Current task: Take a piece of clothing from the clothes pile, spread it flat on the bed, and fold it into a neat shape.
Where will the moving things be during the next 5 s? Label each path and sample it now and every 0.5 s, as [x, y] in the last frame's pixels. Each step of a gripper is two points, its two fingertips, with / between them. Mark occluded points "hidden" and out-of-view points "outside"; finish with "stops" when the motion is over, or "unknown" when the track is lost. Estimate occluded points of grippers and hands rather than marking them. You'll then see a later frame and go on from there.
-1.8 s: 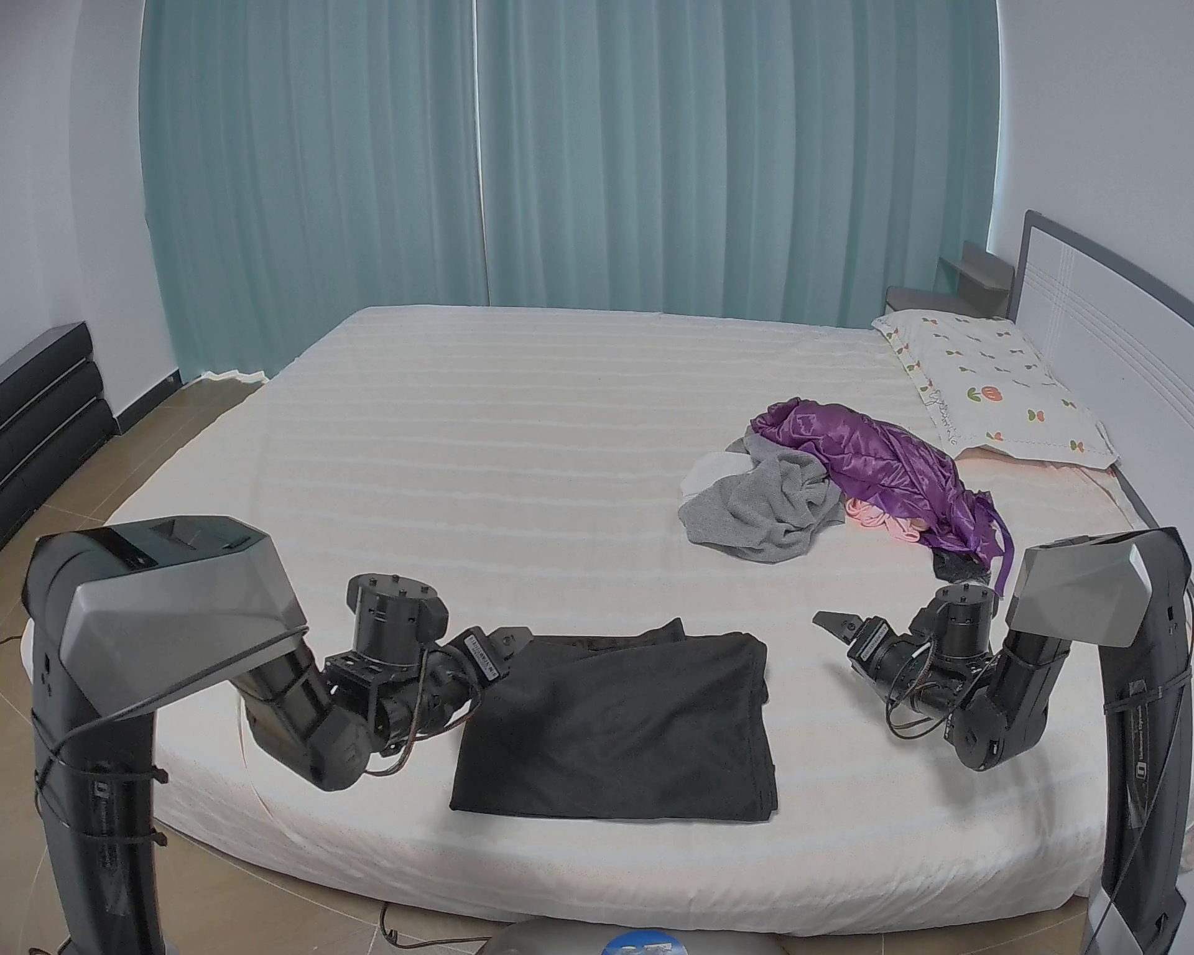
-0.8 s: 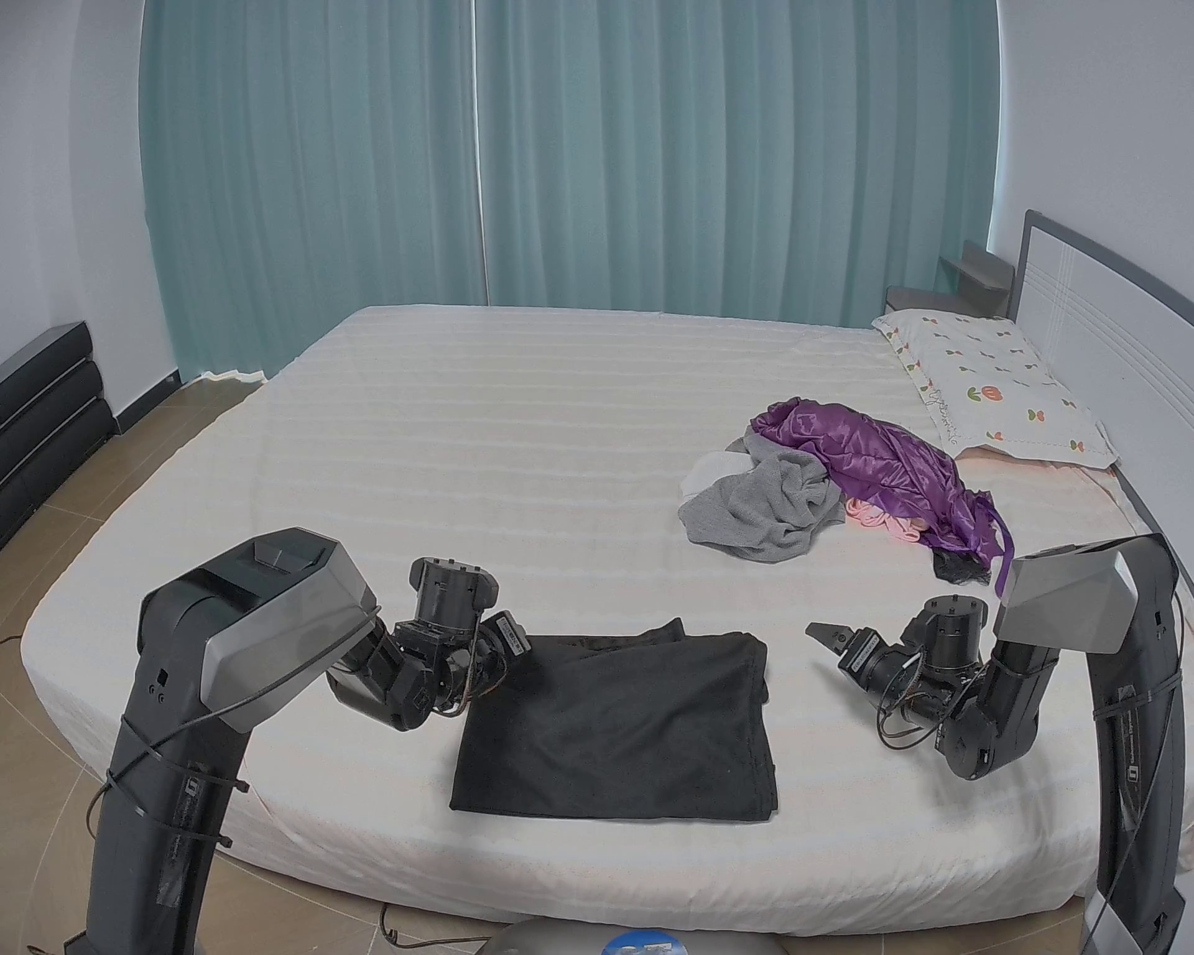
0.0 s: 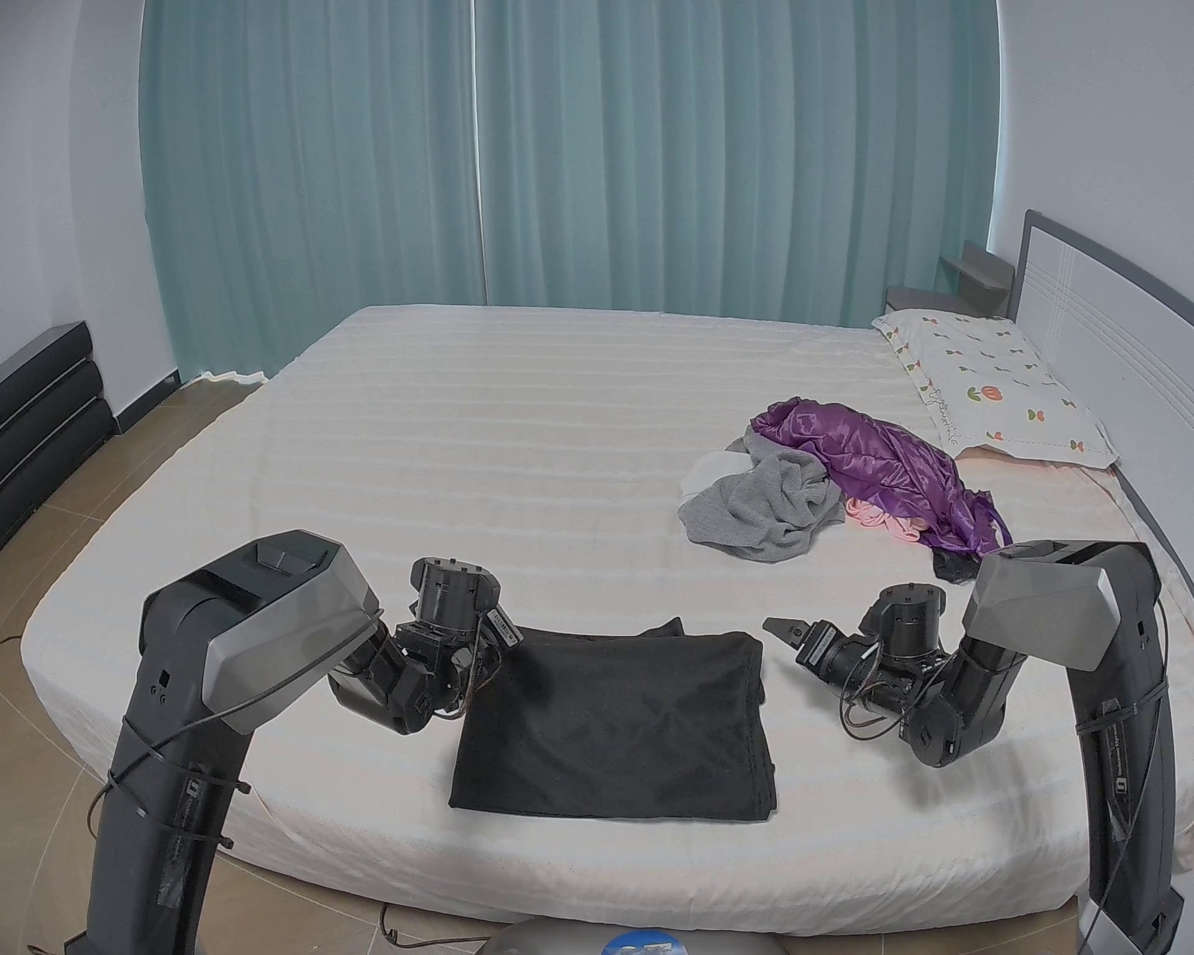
robot's left gripper: [483, 631]/[486, 629] [481, 633]/[485, 630] [480, 630]/[484, 627] [481, 629]/[485, 627] [481, 629]/[485, 626] [481, 628]/[485, 626] [482, 628]/[485, 626] [480, 624]/[484, 621] [453, 643]/[511, 598] [438, 641]/[490, 587] [385, 686]/[434, 627]
robot's right gripper: [771, 624]/[817, 663] [743, 593]/[795, 626] [720, 605]/[775, 637] [733, 622]/[737, 623] [751, 607]/[754, 609] [715, 615]/[773, 646] [742, 629]/[746, 631] [750, 617]/[753, 619] [728, 591]/[783, 626] [758, 682]/[813, 714] [747, 736]/[810, 751]

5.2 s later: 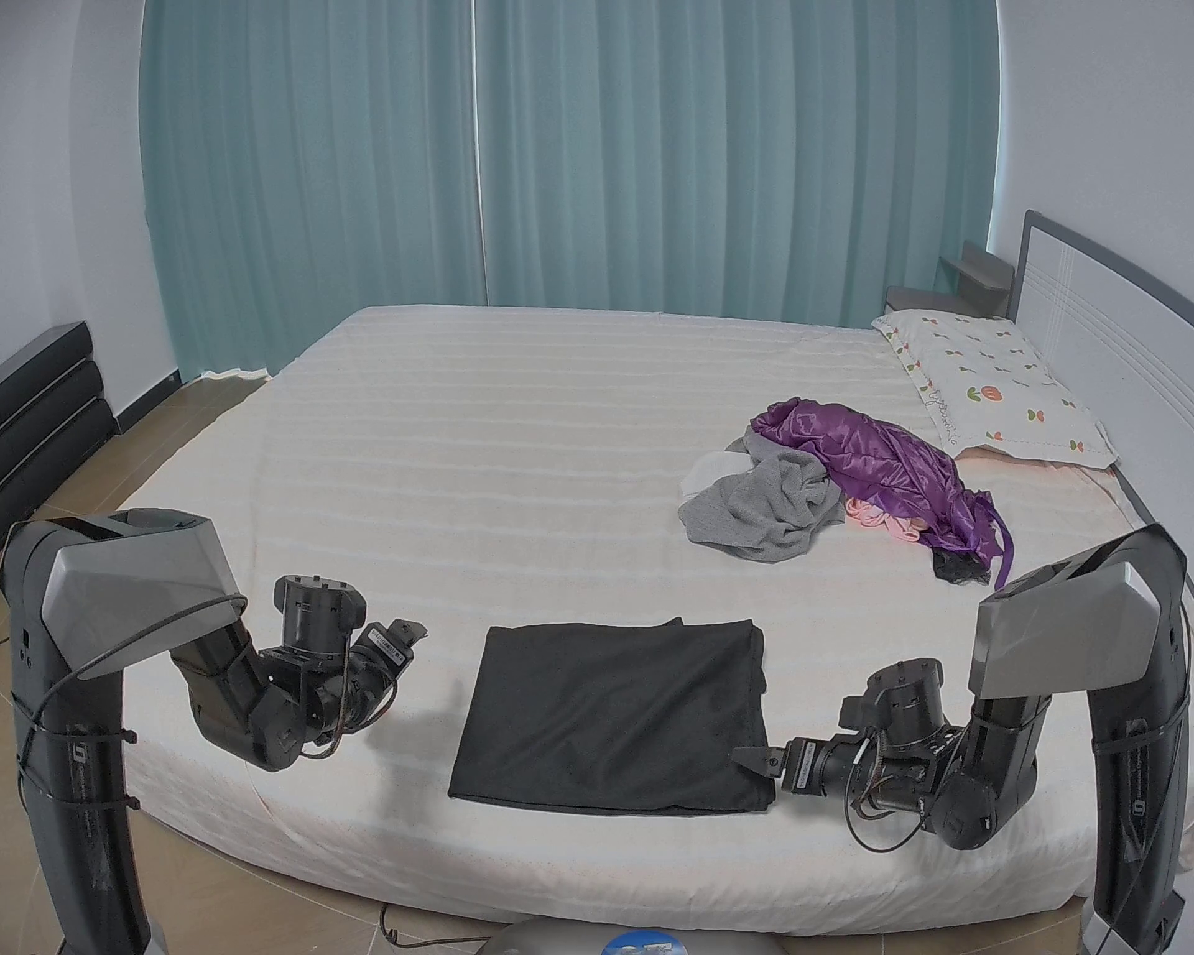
black folded garment: [618, 718] [619, 720] [621, 720] [621, 720] [621, 720] [622, 712] [623, 698] stops
robot's left gripper: [373, 690]/[419, 629] [364, 692]/[410, 630] [364, 691]/[410, 630] [366, 697]/[412, 635] [387, 708]/[437, 648] [395, 712]/[446, 653] [405, 691]/[456, 632] [423, 679]/[490, 646] [458, 683]/[527, 658] [486, 672]/[499, 666] [488, 665]/[492, 663]
robot's right gripper: [739, 752]/[804, 761] [761, 781]/[766, 782] [768, 781]/[775, 781] [745, 744]/[806, 765] [807, 654]/[846, 702] stops

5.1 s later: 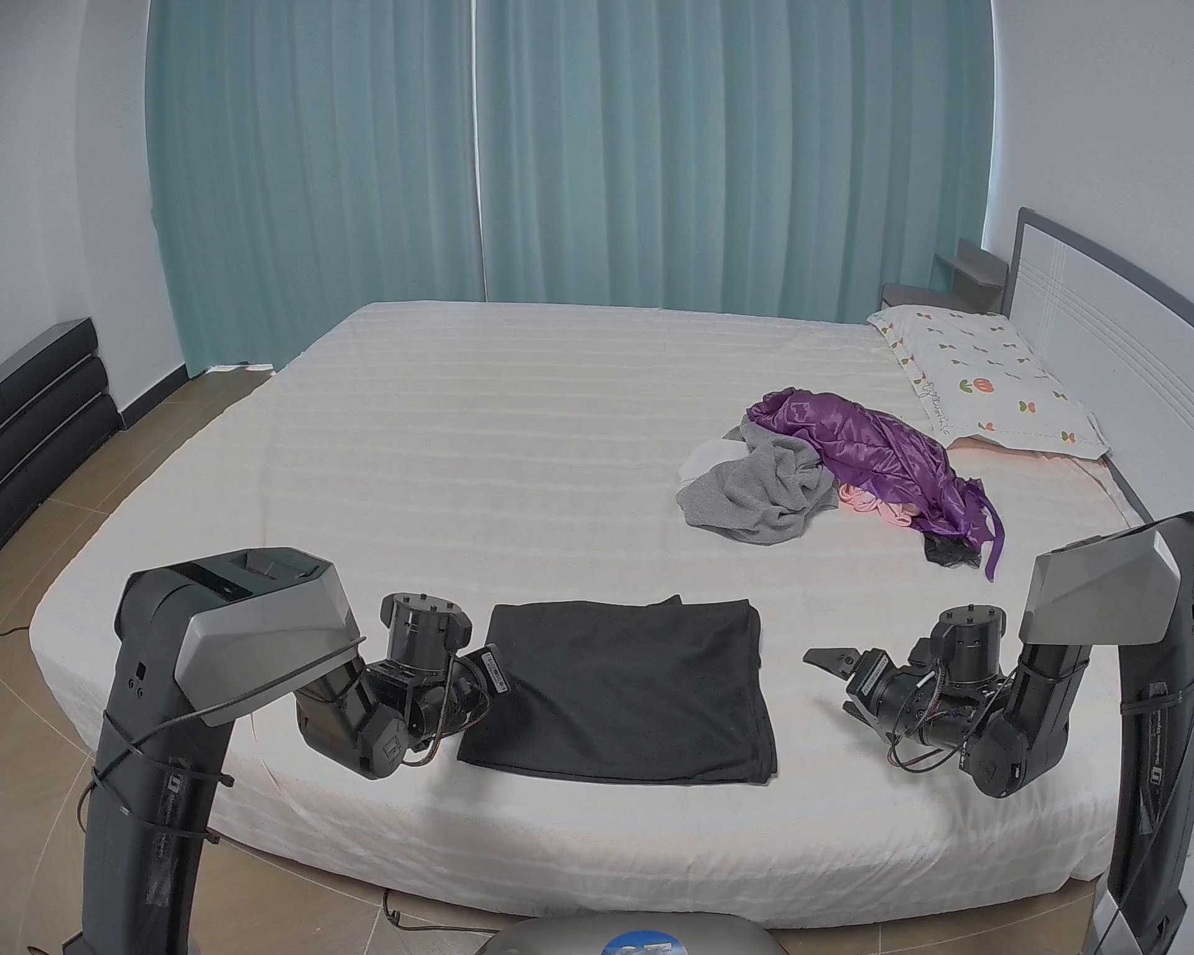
robot's left gripper: [487, 665]/[491, 664] [485, 665]/[489, 663] [482, 662]/[487, 659] [474, 659]/[478, 657] [464, 657]/[468, 654] [456, 660]/[460, 658] [452, 663]/[456, 660] [449, 664]/[458, 658] [413, 674]/[472, 628] [356, 610]/[413, 555] [252, 486]/[323, 429]
robot's right gripper: [809, 657]/[847, 705] [809, 658]/[847, 705] [808, 658]/[847, 706] [808, 658]/[847, 706] [806, 660]/[845, 707] [806, 660]/[845, 707] [806, 660]/[844, 707] [806, 660]/[845, 707] [806, 659]/[844, 706] [858, 592]/[894, 646] [1007, 455]/[1048, 494]

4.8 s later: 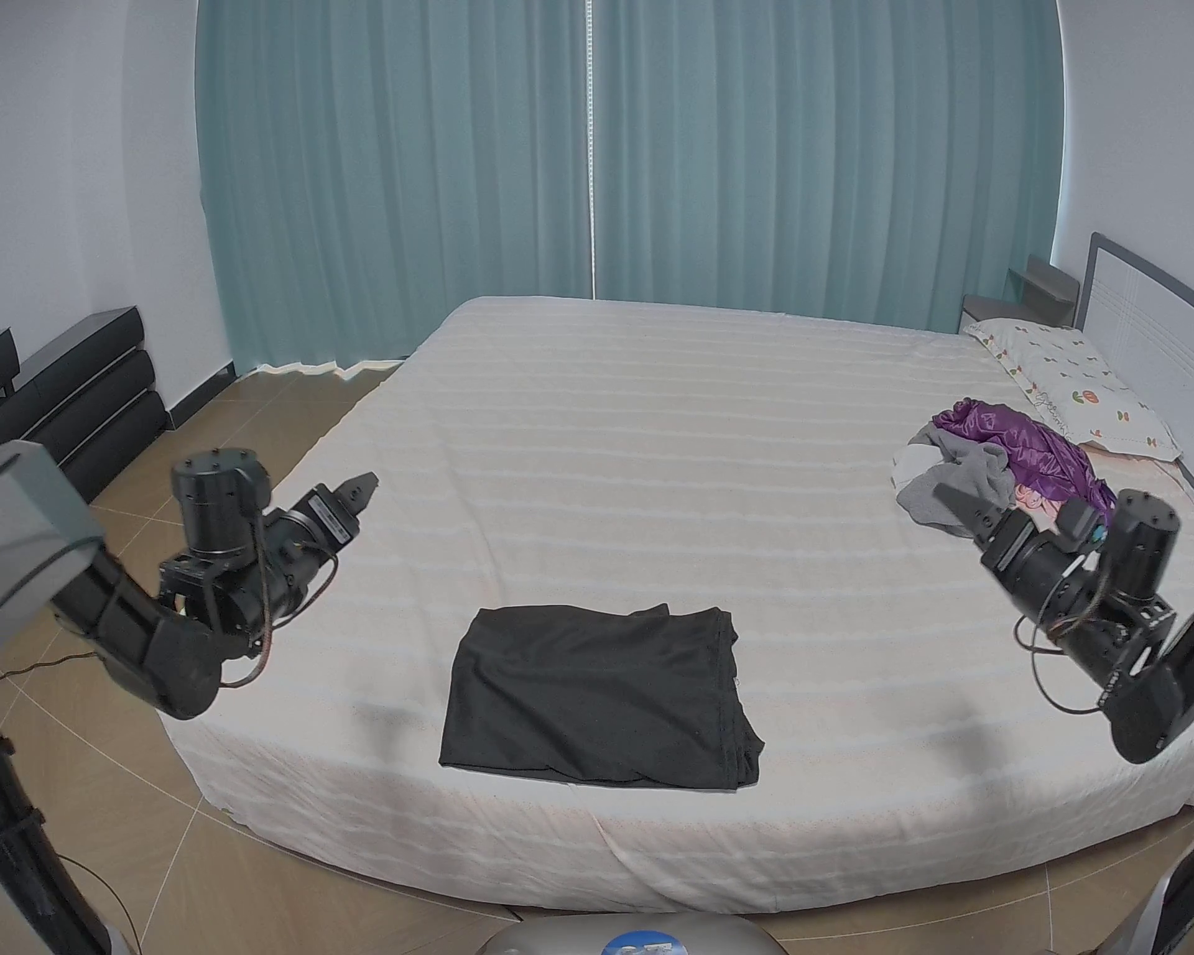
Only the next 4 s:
robot's left gripper: [305, 537]/[368, 481] [152, 460]/[228, 402] [14, 509]/[87, 486] outside outside outside/[52, 771] [50, 780]/[140, 840] [49, 792]/[128, 829] [52, 794]/[133, 834]
robot's right gripper: [938, 494]/[977, 544] [1101, 499]/[1140, 511] [1115, 724]/[1171, 675] [1167, 766]/outside [1177, 767]/outside [1116, 813]/[1188, 743] [1118, 807]/[1182, 764] stops

